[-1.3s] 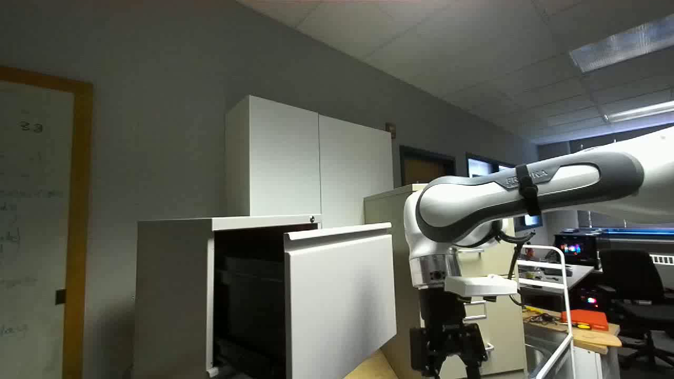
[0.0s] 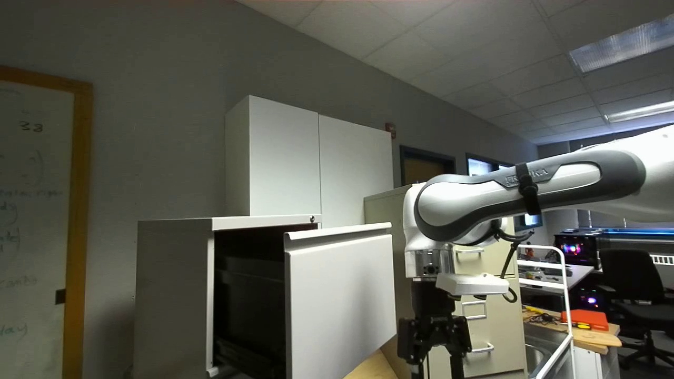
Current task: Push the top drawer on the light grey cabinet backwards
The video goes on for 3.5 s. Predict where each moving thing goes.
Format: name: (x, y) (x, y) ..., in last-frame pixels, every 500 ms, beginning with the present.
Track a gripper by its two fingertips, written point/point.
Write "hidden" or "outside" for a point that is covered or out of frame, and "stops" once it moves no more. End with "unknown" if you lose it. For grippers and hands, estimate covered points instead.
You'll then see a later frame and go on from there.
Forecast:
light grey cabinet drawer: (310, 301) (310, 301) (308, 301) (304, 301) (294, 299) (283, 297) (273, 296) (268, 295)
gripper: outside (405, 340)/(380, 340) (362, 295)/(359, 295) (343, 274)/(342, 274) (321, 269)/(320, 268) (289, 269)/(289, 268) (270, 260)/(269, 260) (257, 262)/(257, 262)

